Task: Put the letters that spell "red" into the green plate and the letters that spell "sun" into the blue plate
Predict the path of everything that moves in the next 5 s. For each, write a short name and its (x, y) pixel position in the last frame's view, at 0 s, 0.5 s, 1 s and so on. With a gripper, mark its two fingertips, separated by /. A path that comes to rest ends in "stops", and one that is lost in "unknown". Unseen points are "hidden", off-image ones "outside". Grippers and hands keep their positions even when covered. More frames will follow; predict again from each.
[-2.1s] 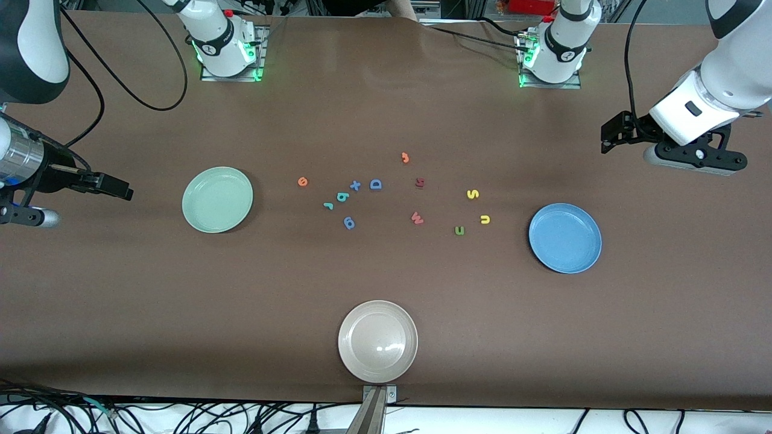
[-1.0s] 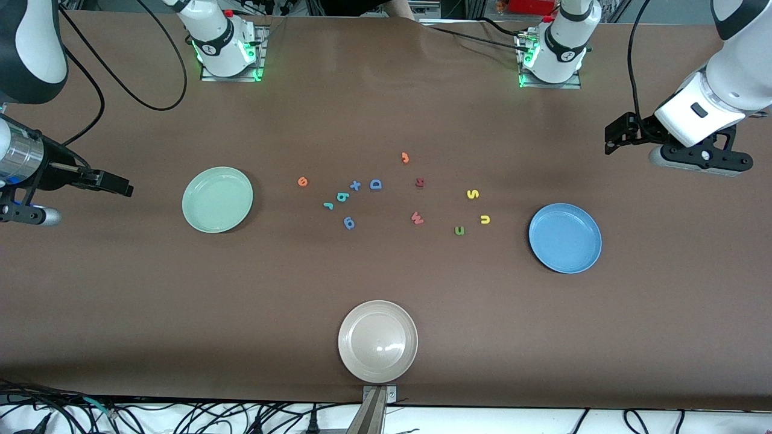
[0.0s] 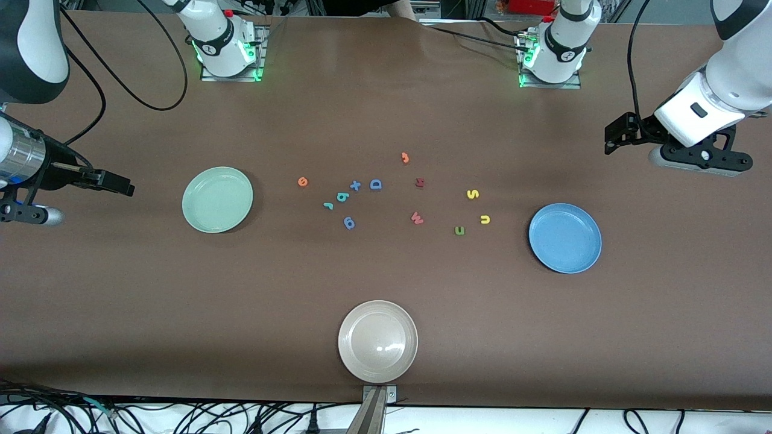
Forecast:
robot's left gripper: (608, 149)/(654, 157) (608, 149)/(654, 157) (608, 150)/(654, 157) (608, 150)/(654, 157) (608, 150)/(654, 157) (608, 150)/(654, 157) (608, 150)/(654, 157) (608, 150)/(654, 157) (608, 150)/(654, 157) (595, 154)/(640, 162) (548, 178)/(588, 189)
robot's right gripper: (91, 185)/(132, 192) (91, 185)/(132, 192) (91, 185)/(132, 192) (91, 185)/(132, 192) (93, 182)/(133, 189) (92, 181)/(133, 188) (93, 181)/(134, 188) (93, 181)/(133, 187) (93, 181)/(133, 187) (102, 183)/(143, 189) (157, 191)/(196, 198)

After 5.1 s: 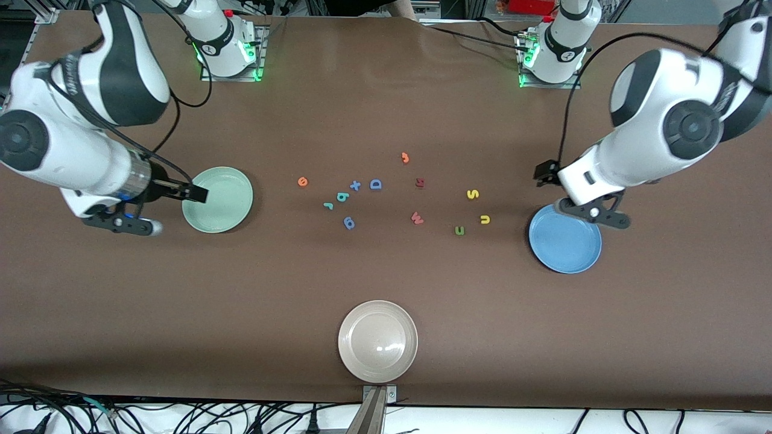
robot's left gripper: (539, 182)/(577, 194) (492, 201)/(525, 213) (473, 197)/(504, 207) (465, 191)/(495, 200) (457, 186)/(485, 194) (454, 187)/(482, 194) (459, 189)/(478, 194) (460, 190)/(472, 193) (466, 191)/(478, 194) (502, 203)/(515, 207) (556, 217)/(568, 224)
robot's right gripper: (166, 192)/(204, 199) (227, 199)/(261, 208) (265, 199)/(297, 208) (275, 188)/(305, 196) (283, 185)/(312, 192) (284, 183)/(312, 189) (289, 184)/(315, 190) (289, 182)/(314, 188) (292, 182)/(312, 187) (295, 182)/(311, 186) (299, 182)/(308, 185)

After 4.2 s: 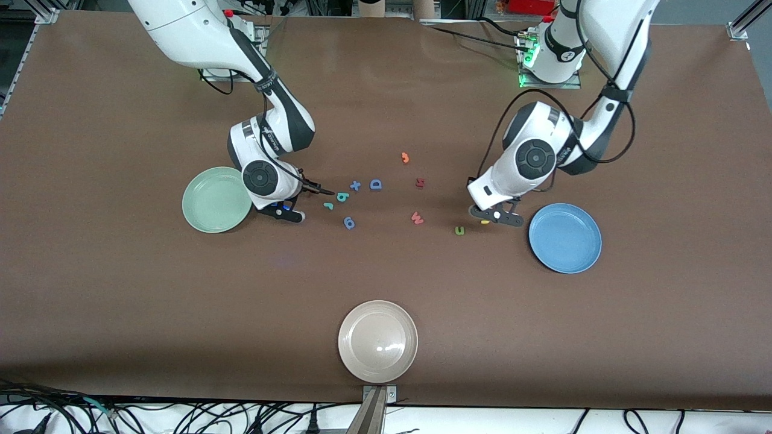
robot's left gripper: (478, 193)/(491, 197) (530, 212)/(543, 217) (565, 224)/(576, 231) (556, 223)/(578, 239) (514, 215)/(540, 235) (466, 206)/(495, 219) (469, 212)/(497, 225) (465, 211)/(493, 223) (473, 215)/(493, 224) (476, 217)/(486, 221) (488, 219)/(498, 223)
robot's right gripper: (294, 182)/(311, 186) (295, 182)/(311, 186) (299, 182)/(308, 184) (285, 181)/(293, 184) (226, 190)/(227, 190) (211, 189)/(212, 189) (213, 190)/(214, 190) (207, 196)/(229, 199) (241, 196)/(274, 203) (281, 206)/(311, 216) (312, 208)/(341, 216)

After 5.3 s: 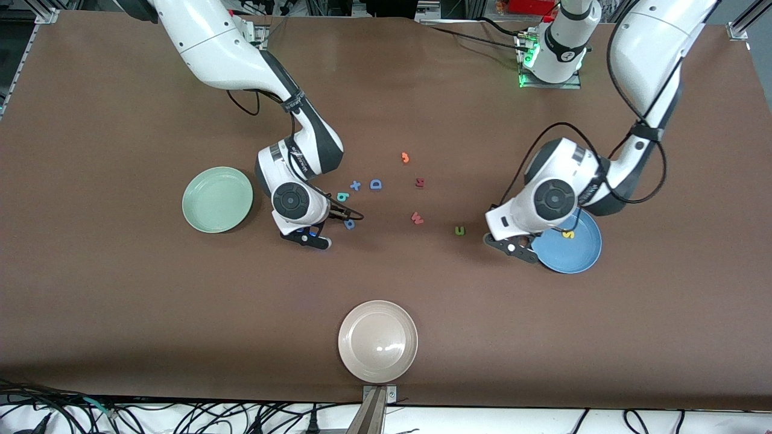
robot's left gripper: (502, 221)/(512, 226) (552, 233)/(561, 240) (547, 231)/(561, 242) (525, 226)/(550, 246) (472, 218)/(500, 234) (442, 222)/(473, 231) (443, 226)/(473, 233) (443, 223)/(470, 230) (453, 228)/(462, 230) (471, 232)/(479, 234) (504, 236)/(513, 240)
robot's right gripper: (313, 206)/(341, 214) (310, 204)/(336, 211) (310, 202)/(336, 209) (317, 205)/(340, 211) (319, 204)/(338, 209) (317, 200)/(335, 205) (318, 201)/(335, 205) (319, 201)/(336, 206) (320, 202)/(333, 205) (324, 204)/(333, 206) (285, 211)/(294, 213)

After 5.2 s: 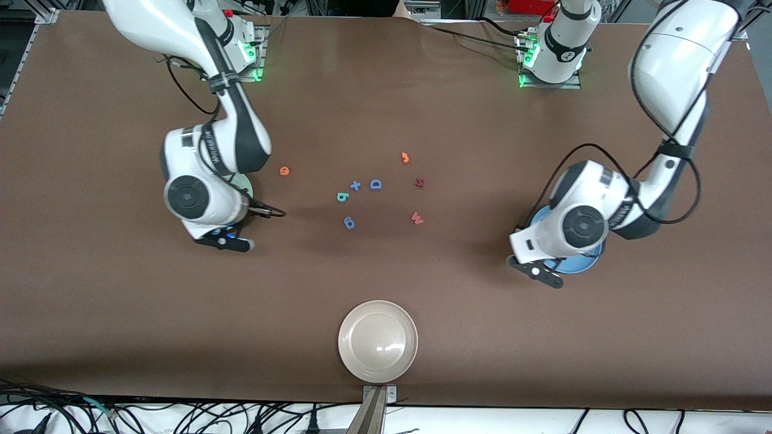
robot's left gripper: (528, 242)/(537, 247) (568, 253)/(577, 258) (558, 247)/(575, 259) (553, 244)/(580, 265) (582, 221)/(618, 242) (631, 184)/(678, 205) (644, 176)/(693, 189) (624, 150)/(673, 153) (619, 146)/(667, 149) stops
robot's right gripper: (249, 209)/(260, 211) (216, 200)/(226, 201) (211, 192)/(220, 193) (202, 194)/(226, 197) (222, 203)/(253, 208) (289, 196)/(318, 206) (320, 199)/(347, 211) (331, 194)/(357, 205) (333, 193)/(357, 203) (339, 196)/(351, 201) (337, 198)/(346, 202)

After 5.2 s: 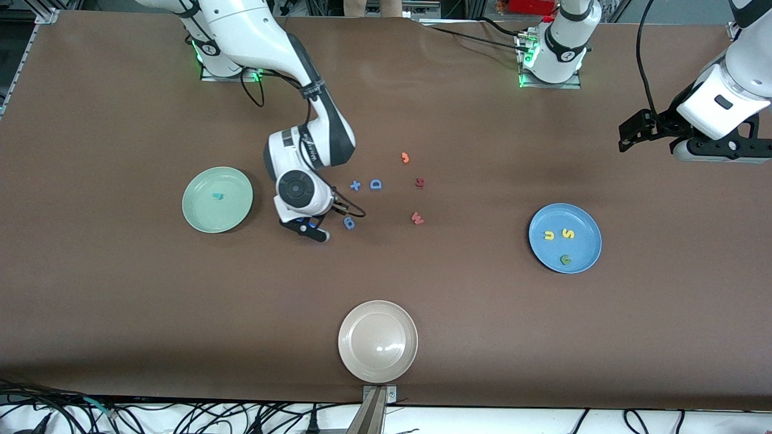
teal letter d: hidden (284, 201) (240, 201) hidden hidden hidden (240, 195) (240, 195) hidden hidden hidden
robot's right gripper: (324, 201)/(333, 205) (273, 205)/(283, 209) (215, 202)/(226, 203) (215, 198)/(225, 199) (230, 195)/(240, 195) (225, 196)/(243, 198) (200, 194)/(232, 197) (214, 184)/(247, 190) (251, 177)/(284, 185) (258, 175)/(289, 182) (260, 174)/(289, 182)

